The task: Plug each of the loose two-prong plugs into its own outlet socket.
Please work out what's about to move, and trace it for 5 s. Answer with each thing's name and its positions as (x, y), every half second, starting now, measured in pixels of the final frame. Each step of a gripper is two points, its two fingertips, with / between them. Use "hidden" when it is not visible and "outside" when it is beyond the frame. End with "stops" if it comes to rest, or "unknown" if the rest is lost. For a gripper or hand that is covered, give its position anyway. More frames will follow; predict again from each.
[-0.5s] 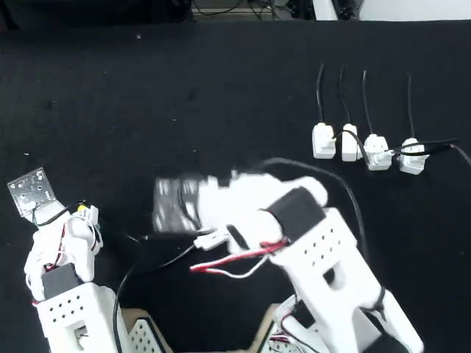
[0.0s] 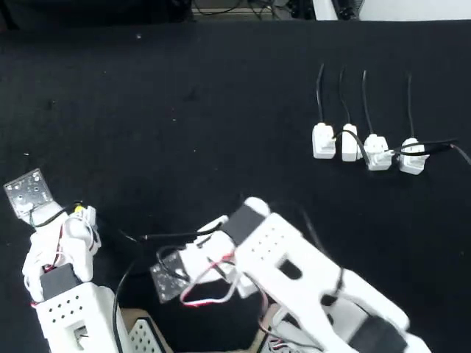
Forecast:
white outlet socket with black cord: (213, 231) (214, 234) (214, 236) (227, 202) (273, 151) (282, 150) (288, 154) hidden (288, 154) stops
left gripper: (77, 240)/(87, 235) (70, 242)/(80, 236) (62, 244)/(73, 237) (62, 245)/(73, 237) (63, 244)/(74, 237) (63, 244)/(74, 237) (65, 244)/(76, 237) (76, 242)/(88, 236) (98, 237)/(110, 235) (104, 240)/(117, 239) (111, 243)/(124, 243)
right gripper: (227, 248)/(218, 227) (222, 248)/(215, 228) (217, 248)/(212, 229) (228, 212)/(229, 196) (269, 157)/(284, 150) (276, 151)/(294, 147) (282, 149)/(304, 145) (286, 164)/(314, 160) (286, 210)/(314, 207) (288, 221)/(312, 217) (290, 232)/(310, 228)

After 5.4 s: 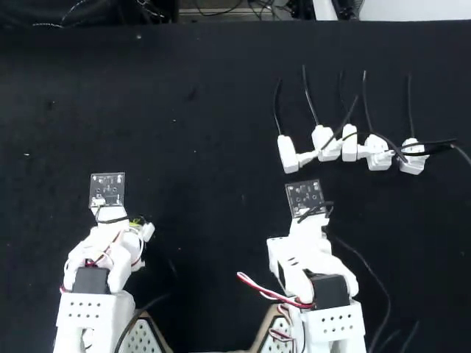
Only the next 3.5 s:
right gripper: (291, 240)/(308, 237) (301, 240)/(316, 238) (306, 240)/(320, 239) stops

